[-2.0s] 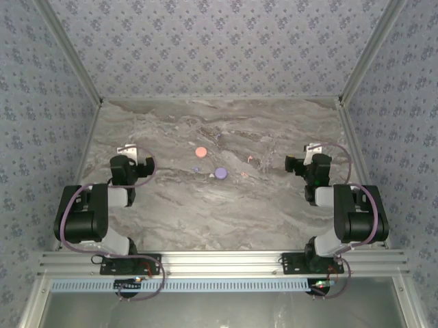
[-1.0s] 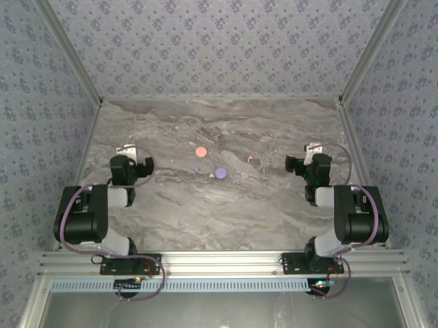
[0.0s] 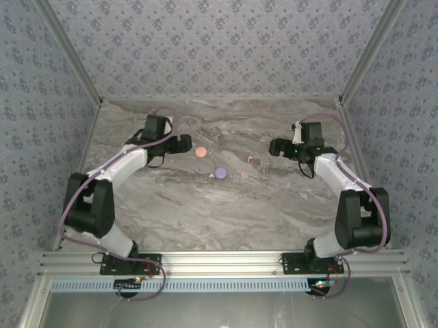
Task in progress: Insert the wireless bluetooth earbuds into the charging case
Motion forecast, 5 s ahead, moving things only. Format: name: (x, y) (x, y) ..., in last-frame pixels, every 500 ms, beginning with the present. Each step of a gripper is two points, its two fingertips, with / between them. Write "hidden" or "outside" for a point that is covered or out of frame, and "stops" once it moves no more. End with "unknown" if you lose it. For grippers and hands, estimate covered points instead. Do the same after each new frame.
robot's left gripper: (167, 145)/(187, 142) (186, 151)/(199, 147) (194, 150)/(205, 146) (203, 146)/(212, 143) (201, 145)/(212, 142) (187, 153)/(196, 148) (191, 154)/(197, 149) (193, 157)/(199, 152) (196, 155)/(201, 151) (199, 154)/(204, 149) (201, 154)/(205, 150)
robot's right gripper: (273, 147)/(294, 151) (257, 152)/(277, 154) (256, 153)/(276, 156) (255, 155)/(274, 157) (241, 150)/(259, 152) (221, 145)/(231, 147) (210, 145)/(216, 147) (209, 149)/(213, 151) stops

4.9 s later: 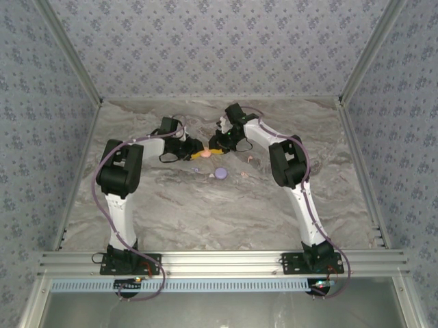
pink charging case: (205, 152) (206, 152) (206, 149) (206, 141) (208, 131) (214, 125) (217, 127) (218, 127) (219, 127) (220, 124) (220, 122)
robot's left gripper: (201, 154)/(205, 151) (202, 155)/(207, 151) (204, 154)/(207, 152) (203, 152)/(206, 150) (206, 129)/(208, 128) (216, 125)/(217, 125) (218, 128)/(219, 128) (219, 128)/(220, 128) (219, 128)/(220, 129) (216, 125)/(219, 125) (217, 123)/(220, 124)
robot's right gripper: (209, 150)/(212, 152) (209, 150)/(212, 152) (209, 151)/(212, 152) (216, 150)/(222, 153) (232, 126)/(238, 128) (226, 126)/(230, 126) (224, 125)/(227, 125) (223, 127)/(225, 126) (223, 128)/(224, 127) (224, 122)/(225, 122) (224, 121)/(224, 121)

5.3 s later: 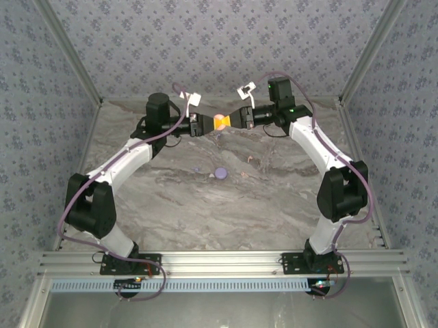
pink charging case: (219, 122) (219, 122) (219, 121) (219, 121) (219, 120) (219, 122) (220, 125) (222, 128) (223, 131) stops
robot's left gripper: (218, 122)/(220, 123) (219, 123)/(221, 124) (218, 123)/(221, 124) (218, 123)/(221, 123) (218, 123)/(220, 123) (218, 124)/(219, 125) (220, 128)/(222, 131) (222, 130)/(223, 132) (222, 134)/(223, 136) (223, 134)/(224, 137) (220, 138)/(221, 140)
robot's right gripper: (223, 122)/(224, 121) (223, 121)/(224, 121) (223, 121)/(224, 121) (223, 121)/(223, 120) (223, 120)/(224, 120) (225, 121)/(230, 119) (224, 127)/(230, 124) (224, 128)/(231, 125) (226, 127)/(233, 124) (230, 122)/(239, 120) (252, 133)/(263, 133)

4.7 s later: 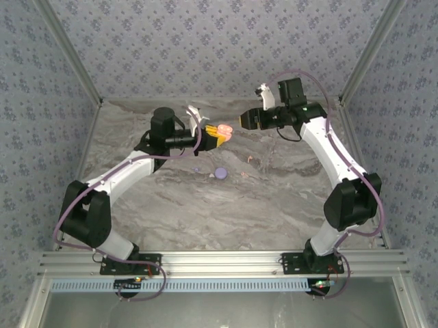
robot's right gripper: (240, 122)/(250, 121) (253, 141)/(262, 142) (252, 155)/(260, 156) (248, 154)/(255, 155) (248, 156)/(256, 157) (244, 155)/(252, 156) (243, 154)/(252, 155) (244, 158)/(252, 158) stops

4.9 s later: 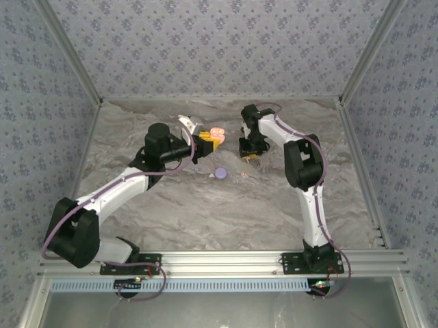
pink earbud: (248, 159) (248, 159) (248, 159) (252, 159) (252, 155) (252, 147) (248, 134) (239, 124) (229, 122) (224, 124) (223, 124)
robot's left gripper: (215, 138)/(217, 140) (215, 138)/(217, 140) (215, 139)/(217, 141) (216, 141)/(218, 143) (215, 141)/(217, 142) (214, 139)/(217, 140) (215, 137)/(217, 139) (216, 134)/(219, 136) (219, 134)/(222, 135) stops
robot's right gripper: (245, 157)/(251, 157) (246, 157)/(251, 157) (247, 157)/(251, 157) (251, 156)/(255, 157) (252, 151)/(256, 153) (251, 144)/(254, 146) (248, 129)/(251, 130) (238, 118)/(241, 119) (228, 115)/(232, 115) (222, 117)/(226, 116) (221, 117)/(224, 117)

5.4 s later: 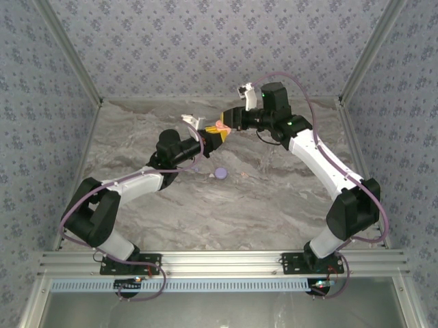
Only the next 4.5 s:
robot's right gripper: (221, 117)/(225, 116) (221, 117)/(225, 116) (221, 117)/(225, 117) (221, 119)/(225, 119) (222, 120)/(226, 119) (220, 124)/(228, 122) (225, 124)/(233, 121) (228, 127)/(233, 125) stops

